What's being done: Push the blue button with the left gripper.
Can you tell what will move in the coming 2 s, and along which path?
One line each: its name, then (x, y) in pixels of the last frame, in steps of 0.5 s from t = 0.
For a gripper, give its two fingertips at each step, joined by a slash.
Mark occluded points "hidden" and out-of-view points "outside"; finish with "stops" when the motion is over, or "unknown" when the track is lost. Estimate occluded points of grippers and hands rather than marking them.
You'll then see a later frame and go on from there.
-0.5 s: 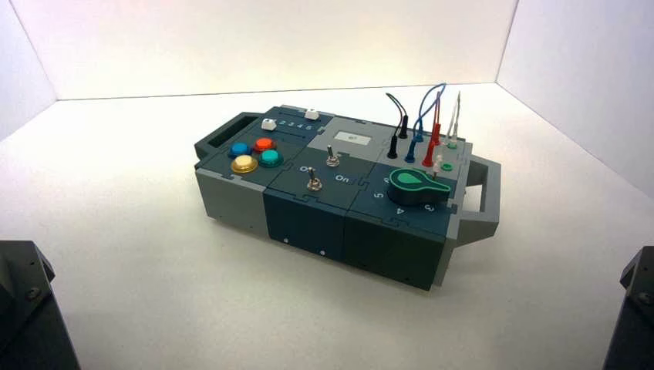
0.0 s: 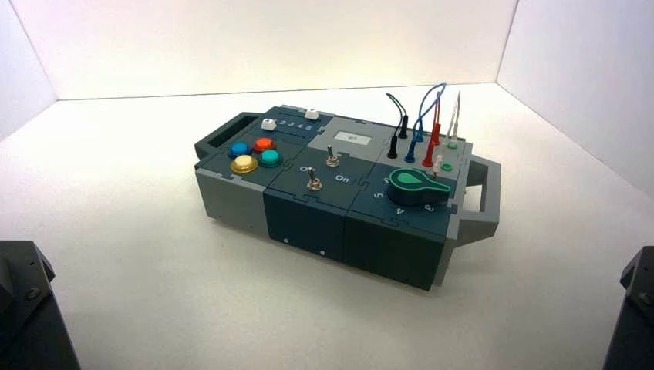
left gripper: outside outside (203, 88)/(209, 85) (221, 113)/(227, 110) (232, 138)/(238, 135)

